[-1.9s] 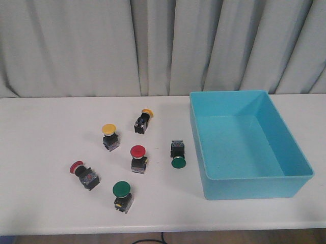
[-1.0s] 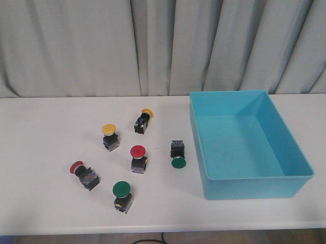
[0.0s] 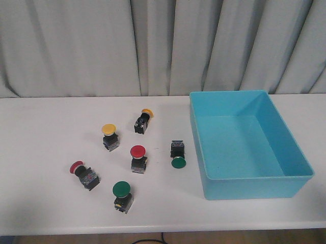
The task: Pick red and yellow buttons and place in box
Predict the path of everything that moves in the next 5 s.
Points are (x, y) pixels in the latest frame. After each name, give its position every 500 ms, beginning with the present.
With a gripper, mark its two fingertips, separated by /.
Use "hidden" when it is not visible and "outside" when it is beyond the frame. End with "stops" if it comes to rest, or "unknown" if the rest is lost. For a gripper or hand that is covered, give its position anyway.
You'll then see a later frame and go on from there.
red push button: (139, 159) (139, 159) (139, 159) (139, 159) (139, 159) (139, 159) (139, 159) (139, 159) (149, 142) (163, 145) (172, 157)
robot's left gripper: outside outside outside (18, 183)/(43, 200) (97, 158)/(117, 170) (133, 148)/(153, 153) (139, 154)/(155, 159) (142, 154)/(152, 157) (165, 117)/(177, 124) (195, 130)/(204, 141) (175, 153)/(178, 171)
robot's right gripper: outside outside outside outside outside outside outside outside outside outside (260, 191)/(275, 171)

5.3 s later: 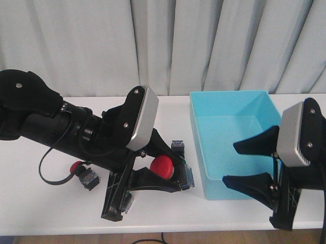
red push button: (172, 172) (172, 173) (172, 174) (172, 175) (180, 170) (208, 154) (249, 143) (254, 149) (250, 158) (248, 163) (248, 163)
robot's left gripper: (179, 167)/(175, 188) (180, 169)/(175, 190) (180, 169)/(175, 191) (180, 170)/(175, 192) (169, 163)/(163, 196) (118, 148)/(127, 171) (113, 149)/(126, 168) stops
robot's right gripper: (229, 176)/(236, 150) (187, 191)/(190, 156) (173, 198)/(174, 170) (174, 194)/(174, 172) (174, 191)/(175, 171) (218, 163)/(228, 153) (256, 157)/(270, 155) (243, 166)/(256, 165) (241, 170)/(257, 168) (240, 143)/(258, 140) (212, 158)/(232, 146)

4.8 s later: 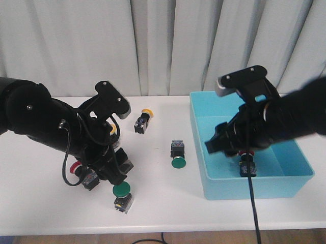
yellow push button: (110, 137) (110, 137) (110, 137) (110, 137) (109, 136) (99, 108) (105, 136) (115, 168) (125, 174) (128, 175) (128, 172)
robot's left gripper: (114, 147)/(127, 166) (98, 147)/(113, 161) (98, 123)/(112, 133) (110, 129)/(122, 137) (111, 128)/(119, 134) (99, 89)/(110, 93) (75, 135)/(86, 144) (123, 162)/(124, 182) (130, 164)/(129, 186) (130, 164)/(130, 185) (131, 160)/(131, 181)
robot's right gripper: (218, 143)/(237, 135) (217, 167)/(237, 154) (216, 164)/(235, 150) (216, 163)/(235, 150) (216, 163)/(235, 149) (216, 163)/(235, 148) (216, 163)/(235, 148) (214, 184)/(229, 164) (166, 204)/(169, 175) (146, 196)/(147, 166) (139, 192)/(141, 163)

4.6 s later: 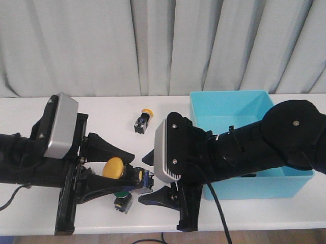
yellow push button: (128, 174) (128, 172) (129, 170) (146, 165) (218, 136) (237, 145) (230, 155) (228, 157) stops
robot's left gripper: (130, 164)/(130, 185) (131, 160)/(131, 181) (131, 160)/(131, 181) (119, 153)/(122, 184) (93, 162)/(98, 189) (92, 162)/(98, 189) (92, 162)/(98, 189) (93, 163)/(98, 190) (93, 164)/(98, 192) (96, 168)/(100, 184) (104, 170)/(105, 171)
robot's right gripper: (144, 195)/(146, 165) (139, 190)/(141, 164) (139, 187)/(140, 170) (150, 189)/(151, 173) (229, 152)/(239, 147) (231, 156)/(241, 155) (225, 163)/(239, 161) (227, 127)/(243, 124) (261, 162)/(279, 154) (283, 194)/(294, 188) (288, 190)/(288, 190)

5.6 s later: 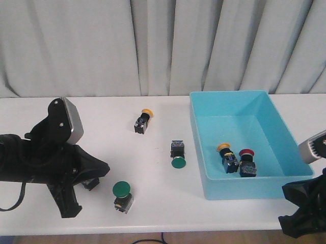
robot's left gripper: (105, 170)/(105, 170) (69, 170)/(69, 170) outside outside outside outside stops
robot's right gripper: (289, 193)/(289, 193) (289, 193)/(289, 193) (289, 194)/(289, 194) (289, 194)/(289, 194) (289, 194)/(289, 194) (289, 194)/(289, 194) (289, 194)/(289, 194) (289, 194)/(289, 194) (309, 179)/(309, 179) outside outside

